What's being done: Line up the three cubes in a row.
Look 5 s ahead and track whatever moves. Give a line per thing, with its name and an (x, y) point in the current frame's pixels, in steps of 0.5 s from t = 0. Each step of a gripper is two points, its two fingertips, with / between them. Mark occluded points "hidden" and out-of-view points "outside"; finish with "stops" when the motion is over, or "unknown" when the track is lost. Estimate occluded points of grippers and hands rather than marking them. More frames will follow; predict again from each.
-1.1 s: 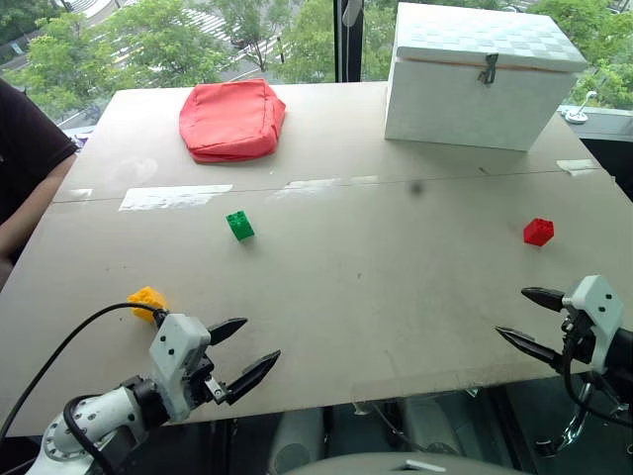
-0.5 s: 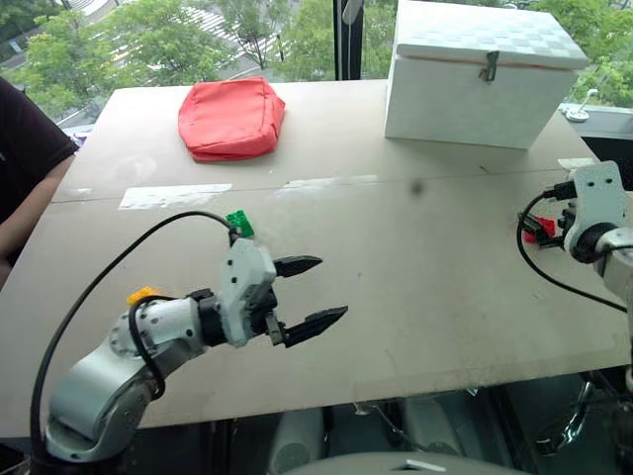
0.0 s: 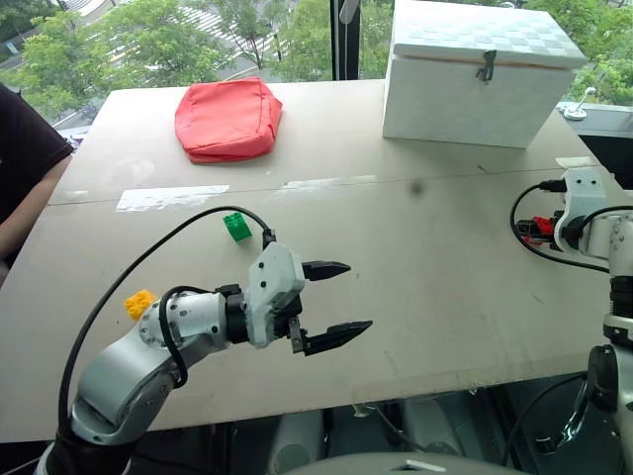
red cube: (538, 230) (486, 235) (420, 242) (391, 248) (393, 249) stops
green cube: (238, 226) (238, 226) (238, 226) (238, 226) (238, 226) (238, 226) (240, 225) (244, 223) (278, 234) (319, 249) (334, 250)
left gripper: (351, 268)/(373, 322) (330, 279)/(353, 329) (303, 290)/(328, 337) (280, 282)/(308, 323) (257, 250)/(290, 274) (235, 219)/(272, 225) (228, 212)/(264, 210) (235, 217)/(255, 215) (275, 227)/(288, 235) (324, 241)/(330, 259) (340, 240)/(345, 262)
right gripper: (530, 221)/(515, 226) (476, 226)/(471, 239) (415, 231)/(417, 251) (394, 232)/(395, 261) (409, 229)/(401, 269) (425, 226)/(407, 277) (441, 220)/(418, 275) (452, 212)/(428, 268) (467, 232)/(443, 289) (484, 259)/(462, 314) (490, 266)/(467, 323)

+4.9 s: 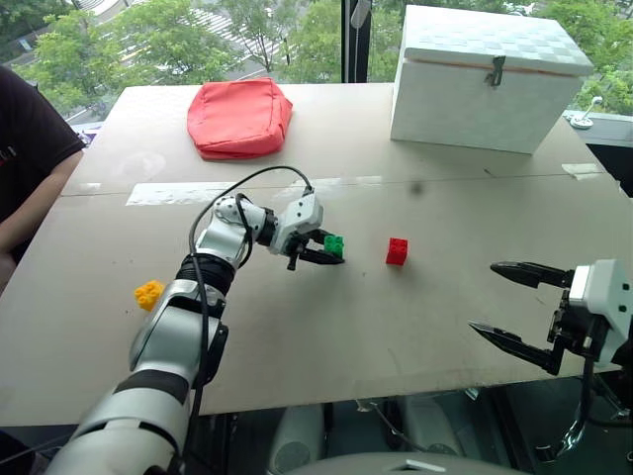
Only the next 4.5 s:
yellow cube: (154, 299) (154, 299) (154, 299) (154, 299) (165, 294) (269, 246) (276, 250) (278, 253) stops
left gripper: (339, 239)/(345, 261) (250, 240)/(274, 254) (136, 240)/(184, 244) (131, 283)/(185, 280) (151, 287)/(179, 281) (275, 238)/(284, 254) (281, 241)/(287, 260) (282, 243)/(288, 263) stops
right gripper: (490, 267)/(468, 323) (463, 263)/(446, 322) (430, 258)/(420, 321) (417, 254)/(415, 318) (425, 254)/(422, 318) (438, 262)/(425, 324) (456, 270)/(435, 333) (460, 261)/(438, 322) (454, 254)/(437, 315) (447, 252)/(433, 315)

